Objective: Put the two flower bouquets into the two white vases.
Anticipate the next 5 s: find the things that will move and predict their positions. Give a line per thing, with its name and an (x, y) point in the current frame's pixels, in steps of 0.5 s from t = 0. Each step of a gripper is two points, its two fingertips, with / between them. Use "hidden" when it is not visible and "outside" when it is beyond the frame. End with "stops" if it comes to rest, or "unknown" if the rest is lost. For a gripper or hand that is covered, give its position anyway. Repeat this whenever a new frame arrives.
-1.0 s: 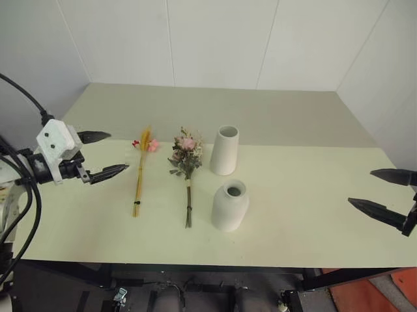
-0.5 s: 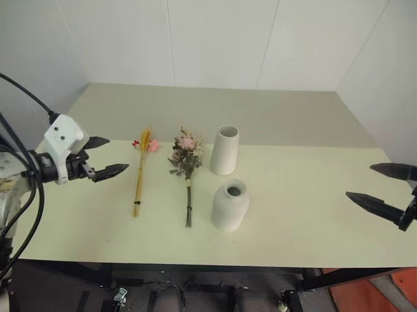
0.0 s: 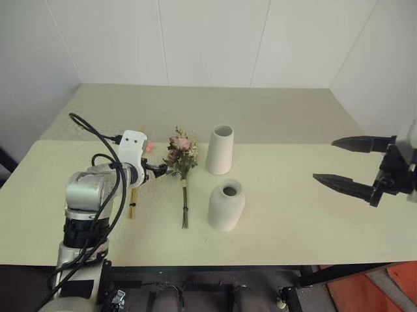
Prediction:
yellow wheat bouquet with pink flowers: (141, 166) (141, 166) (140, 167) (138, 145) (148, 95) (176, 49) (196, 50) (218, 62) (229, 77) (234, 92) (237, 97)
left gripper: (147, 161)/(169, 170) (119, 160)/(143, 162) (132, 169)/(148, 170) (136, 149)/(140, 149) (148, 101)/(152, 100) (178, 54)/(182, 50) (199, 57)/(203, 53) (219, 76)/(224, 72) (207, 96)/(217, 96) (175, 118)/(195, 124) (177, 150)/(195, 159)
right gripper: (331, 144)/(313, 175) (326, 152)/(308, 182) (327, 157)/(309, 187) (333, 161)/(313, 189) (341, 162)/(319, 190) (351, 164)/(326, 192) (357, 167)/(330, 194) (362, 170)/(333, 198) (363, 170)/(334, 196) (363, 168)/(335, 194) (355, 167)/(329, 192)

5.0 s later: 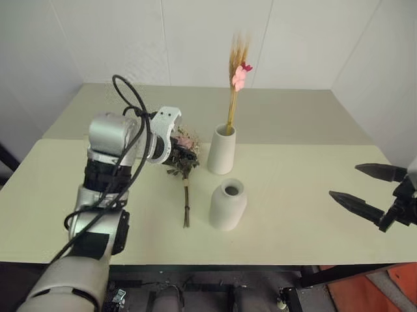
pink rose bouquet: (187, 169) (187, 169) (188, 169) (156, 108) (168, 65) (206, 71) (244, 77) (244, 101) (244, 118) (252, 132) (254, 135)
left gripper: (177, 150)/(195, 159) (173, 186)/(194, 189) (186, 182)/(190, 182) (162, 129)/(167, 129) (179, 96)/(183, 95) (213, 111)/(217, 112) (248, 126)/(250, 129) (241, 147)/(240, 162) (231, 165)/(225, 194) (182, 147)/(182, 175) (153, 140)/(158, 171)
right gripper: (355, 167)/(329, 192) (358, 167)/(331, 192) (364, 168)/(336, 194) (365, 168)/(337, 194) (373, 175)/(346, 204) (382, 188)/(358, 221) (392, 200)/(370, 239) (392, 199)/(370, 235) (391, 196)/(368, 232) (394, 194)/(371, 229) (399, 185)/(377, 218)

